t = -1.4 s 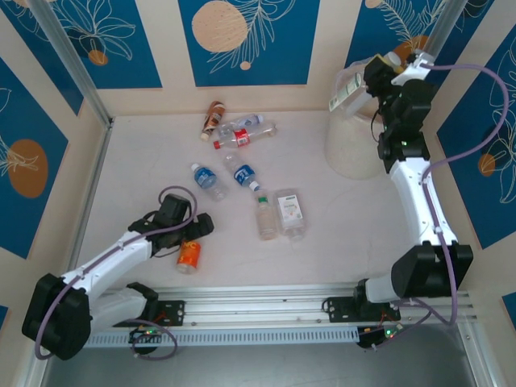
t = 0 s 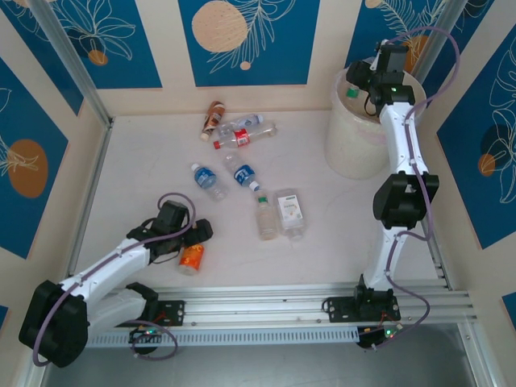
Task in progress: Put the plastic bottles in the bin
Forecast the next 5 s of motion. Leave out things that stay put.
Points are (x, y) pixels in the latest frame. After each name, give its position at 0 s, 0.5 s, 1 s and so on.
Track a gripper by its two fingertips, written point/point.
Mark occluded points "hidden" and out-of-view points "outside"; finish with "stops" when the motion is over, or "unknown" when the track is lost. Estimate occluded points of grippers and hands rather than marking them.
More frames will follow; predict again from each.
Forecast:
clear bottle with white and green label: (367, 87) hidden hidden (368, 108) stops
orange-label bottle: (193, 251) (198, 251) (203, 251) hidden (212, 241) (245, 206) (268, 188) (282, 183) (286, 181) (306, 166) (331, 142)
robot's left gripper: (182, 240)/(207, 231) (184, 243)/(209, 236) (189, 247)/(216, 245) (188, 260)/(216, 260) (199, 259)/(215, 261) (234, 217)/(248, 222) (261, 193)/(272, 203) (275, 187)/(284, 198) (273, 183)/(287, 201) (248, 177)/(271, 193) (189, 179)/(219, 174)
robot's right gripper: (354, 69)/(370, 75) (345, 68)/(364, 77) (348, 76)/(372, 89) (337, 110)/(361, 121) (328, 122)/(351, 134) (318, 136)/(340, 145) (289, 153)/(305, 158) (276, 166)/(290, 168) (280, 169)/(288, 170) (302, 153)/(313, 154) (327, 134)/(340, 138)

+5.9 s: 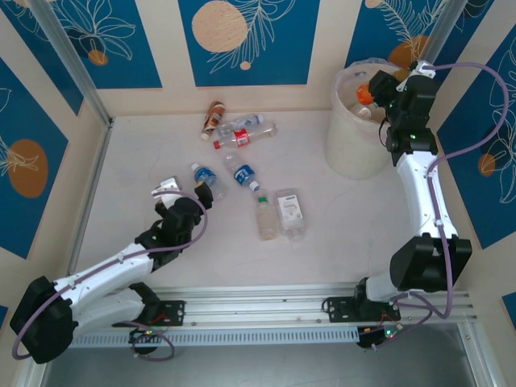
orange-label bottle: (381, 87) (384, 106) hidden hidden hidden hidden hidden hidden hidden hidden hidden
blue-label water bottle: (209, 182) (209, 182) (209, 182) (209, 182) (209, 182) (209, 182) hidden hidden (218, 172) (239, 168) (267, 172)
robot's left gripper: (171, 196)/(199, 184) (172, 197)/(199, 185) (174, 198)/(200, 186) (179, 201)/(205, 190) (183, 197)/(208, 185) (185, 198)/(210, 185) (200, 198)/(223, 183) (210, 201)/(224, 190) (209, 201)/(224, 195) (238, 186)/(250, 186) (268, 191)/(276, 196)
robot's right gripper: (380, 75)/(394, 83) (381, 95)/(397, 104) (374, 99)/(397, 111) (369, 94)/(397, 108) (308, 143)/(334, 149) (262, 193)/(290, 193) (263, 186)/(291, 188) (266, 184)/(295, 186) (275, 178)/(302, 182) (281, 162)/(302, 169) (266, 163)/(281, 170)

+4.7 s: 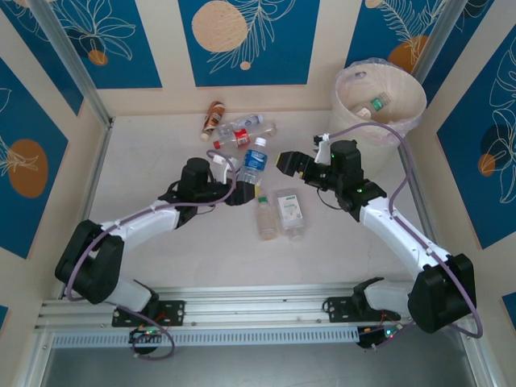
blue-label water bottle: (252, 166) (277, 176) (282, 173) (290, 170) (310, 145) (339, 110) (377, 83) hidden hidden (373, 110) hidden
robot's left gripper: (249, 187)/(259, 190) (273, 195)/(280, 200) (274, 195)/(281, 200) (270, 187)/(283, 197) (249, 182)/(267, 192) (237, 181)/(259, 188) (234, 181)/(256, 188) (232, 182)/(254, 189) (230, 184)/(253, 190) (229, 183)/(252, 190) (225, 187)/(249, 189)
robot's right gripper: (277, 160)/(295, 167) (265, 164)/(280, 171) (271, 163)/(280, 168) (279, 159)/(289, 164) (290, 149)/(303, 152) (323, 104)/(342, 105) (378, 71)/(401, 74) (397, 88)/(418, 89) (396, 94)/(427, 96) (389, 90)/(423, 96) (375, 94)/(408, 105)

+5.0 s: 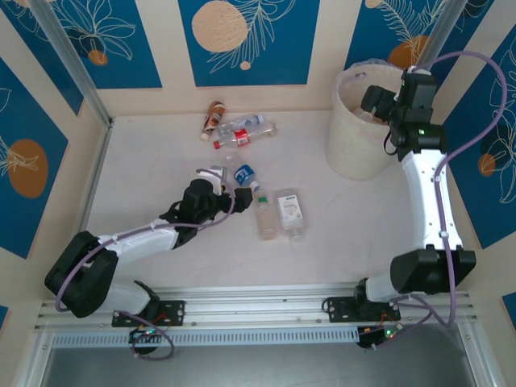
blue-label water bottle: (242, 172) (242, 172) (242, 172) (242, 172) (243, 171) (243, 172) (244, 173) (262, 167) (275, 169) (281, 170) (285, 169)
robot's left gripper: (225, 187)/(249, 189) (214, 185)/(238, 177) (217, 189)/(241, 176) (228, 185)/(251, 172) (237, 186)/(257, 177) (237, 185)/(251, 180) (235, 185)/(250, 184) (260, 180)/(272, 182) (274, 181)/(283, 185) (278, 184)/(286, 188) (275, 182)/(290, 190)
robot's right gripper: (374, 94)/(408, 106) (334, 125)/(357, 133) (320, 145)/(341, 150) (322, 145)/(344, 151) (322, 146)/(345, 152) (323, 146)/(346, 153) (319, 149)/(341, 157) (309, 150)/(329, 158) (284, 150)/(303, 157) (272, 155)/(285, 163) (278, 154)/(288, 159)

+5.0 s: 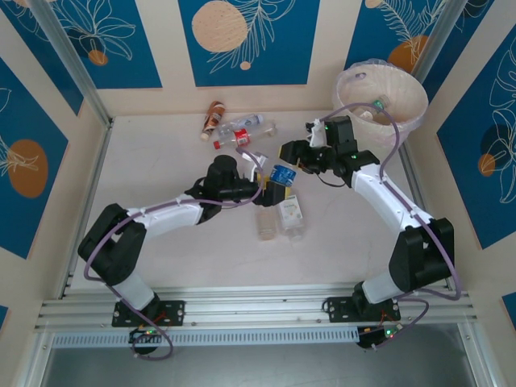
blue-label water bottle: (285, 169) (305, 164) (333, 150) (367, 118) (393, 87) (385, 81) (377, 75) (370, 75) hidden hidden hidden
robot's left gripper: (275, 182)/(290, 190) (252, 177)/(272, 187) (245, 175)/(266, 183) (240, 180)/(262, 187) (239, 181)/(261, 187) (240, 185)/(262, 189) (240, 185)/(262, 189) (240, 187)/(262, 191) stops
robot's right gripper: (279, 154)/(288, 159) (300, 146)/(311, 150) (334, 136)/(346, 140) (371, 100)/(384, 107) (405, 70)/(416, 81) (373, 58)/(389, 64) (370, 62)/(392, 64) (359, 65)/(390, 69) (353, 55)/(378, 61) (346, 59)/(367, 69) (362, 74)/(383, 90)

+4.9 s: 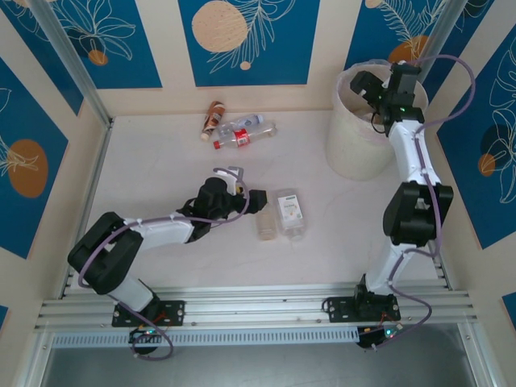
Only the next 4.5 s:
brown coffee bottle: (213, 120) (213, 120) (213, 120) (213, 120) (213, 120) (213, 119) (221, 123) (232, 128) (257, 143) (281, 131)
red-label cola bottle: (245, 136) (245, 136) (245, 136) (245, 136) (245, 136) (245, 136) (249, 142) (253, 148) (272, 178) (275, 183)
clear bottle with pale lilac label: (240, 125) (240, 125) (240, 125) (240, 125) (241, 125) (244, 124) (247, 125) (251, 127) (281, 135) (302, 137)
robot's left gripper: (243, 189)/(265, 192) (239, 188)/(262, 190) (207, 163)/(232, 158) (197, 143)/(222, 138) (196, 136)/(212, 133) (203, 136)/(215, 134) (212, 139)/(217, 138) (223, 146)/(228, 147) (244, 158)/(249, 160) (266, 149)/(271, 150)
robot's right gripper: (359, 80)/(381, 95) (371, 71)/(394, 87) (365, 78)/(388, 93) (336, 107)/(357, 116) (329, 128)/(351, 136) (332, 130)/(355, 138) (332, 130)/(356, 138) (332, 131)/(356, 139) (331, 137)/(355, 144) (316, 140)/(335, 151)

